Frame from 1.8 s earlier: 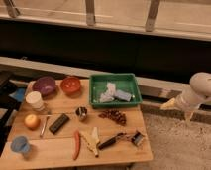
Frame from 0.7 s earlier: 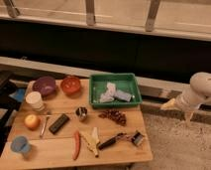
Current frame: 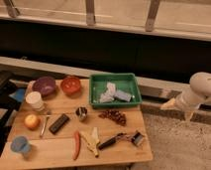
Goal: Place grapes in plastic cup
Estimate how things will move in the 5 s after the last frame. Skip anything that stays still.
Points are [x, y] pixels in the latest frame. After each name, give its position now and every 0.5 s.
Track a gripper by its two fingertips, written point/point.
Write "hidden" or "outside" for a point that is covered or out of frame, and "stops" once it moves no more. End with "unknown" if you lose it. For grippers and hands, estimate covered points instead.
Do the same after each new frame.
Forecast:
robot's right gripper: [162, 107]/[185, 118] [150, 103]/[172, 110] [133, 104]/[155, 107] [131, 104]/[153, 107] [114, 106]/[134, 107] [106, 112]/[126, 111] [110, 107]/[129, 108] [110, 113]/[129, 114] [116, 115]/[124, 115] [118, 110]/[119, 110] [114, 108]/[116, 108]

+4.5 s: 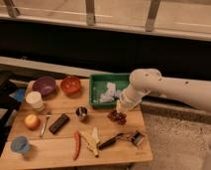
bunch of dark red grapes: [118, 117] [115, 116] [114, 115] [108, 116] [85, 125] [68, 134] [65, 133] [43, 129] [30, 132] [17, 135] [10, 137]
robot's right gripper: [118, 110]/[119, 110] [114, 108]/[116, 108] [115, 104]/[117, 104] [112, 104]/[113, 103] [80, 114]/[82, 113] [64, 122]/[66, 120] [63, 121]/[64, 120] [38, 118]/[39, 116] [10, 125]/[11, 123] [8, 126]/[10, 124] [1, 127]/[3, 126]

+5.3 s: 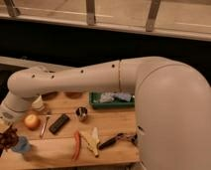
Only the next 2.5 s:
bunch of dark red grapes: [7, 139] [4, 143] [7, 145] [12, 144] [15, 143] [27, 154]
blue plastic cup: [21, 146] [21, 146] [21, 146] [21, 146] [21, 146] [25, 151]
robot's right gripper: outside outside outside [2, 138]/[6, 134] [2, 142]/[15, 127] [2, 143]/[19, 125]

